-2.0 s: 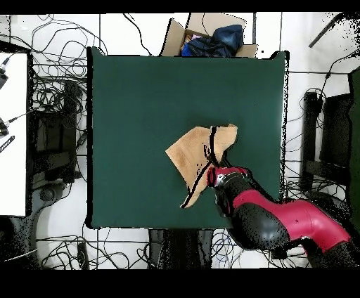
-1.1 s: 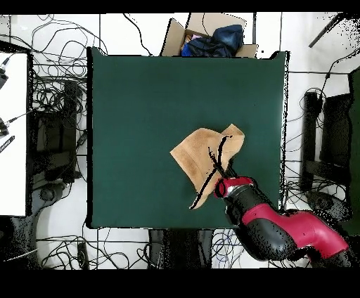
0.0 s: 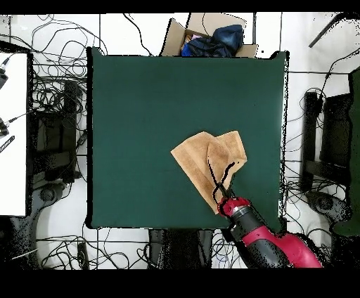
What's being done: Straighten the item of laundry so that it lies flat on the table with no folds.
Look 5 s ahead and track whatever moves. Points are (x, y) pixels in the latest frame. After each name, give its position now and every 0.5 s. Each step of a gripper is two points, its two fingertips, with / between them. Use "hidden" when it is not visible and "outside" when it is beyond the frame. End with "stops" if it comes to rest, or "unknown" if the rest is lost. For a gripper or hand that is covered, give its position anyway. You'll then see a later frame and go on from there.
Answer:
tan towel: (211, 165) (212, 166) (212, 166) (212, 167) (213, 168) (214, 168) (214, 168) (215, 169) stops
gripper: (220, 182)/(220, 182) (220, 188)/(220, 188) (223, 191)/(223, 191) (227, 194)/(227, 194) (231, 195)/(231, 195) (235, 194)/(235, 194) (235, 194)/(235, 194) (236, 195)/(236, 195) (236, 196)/(236, 196) (236, 197)/(236, 197) (240, 198)/(240, 198)

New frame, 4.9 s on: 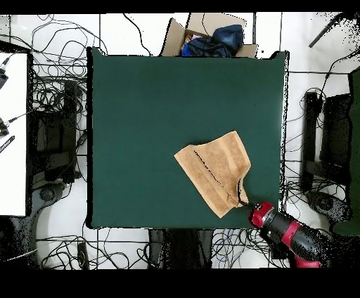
tan towel: (216, 170) (218, 172) (219, 173) (225, 175) stops
gripper: (239, 198)/(239, 198) (243, 198)/(243, 198) (246, 198)/(246, 198) (246, 198)/(248, 196) (246, 200)/(251, 195) (250, 209)/(256, 204) (264, 220)/(271, 213) (276, 211)/(285, 206) (253, 207)/(262, 202) (230, 211)/(234, 209) (227, 218)/(227, 218)

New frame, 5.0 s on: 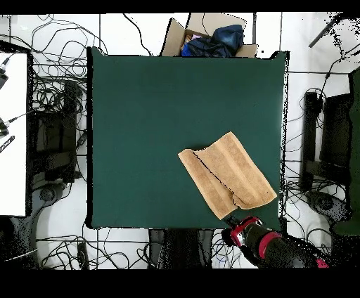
gripper: (227, 218)/(227, 218) (226, 220)/(226, 220) (232, 206)/(232, 206) (224, 202)/(224, 202) (213, 200)/(213, 200) (212, 197)/(212, 197) (221, 190)/(221, 190) (222, 186)/(222, 186) (215, 189)/(215, 189) stops

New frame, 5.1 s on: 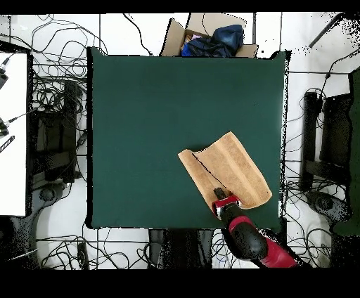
tan towel: (226, 176) (226, 176) (226, 176) (226, 177) (226, 177) (226, 177) (225, 177) (224, 177) (216, 181) (211, 185) (210, 186)
gripper: (214, 189)/(214, 189) (214, 189)/(214, 189) (214, 189)/(214, 189) (214, 189)/(214, 189) (214, 189)/(214, 189) (214, 189)/(214, 189) (214, 189)/(214, 189) (211, 191)/(211, 191) (199, 197)/(199, 197) (188, 208)/(188, 208) (186, 211)/(186, 211)

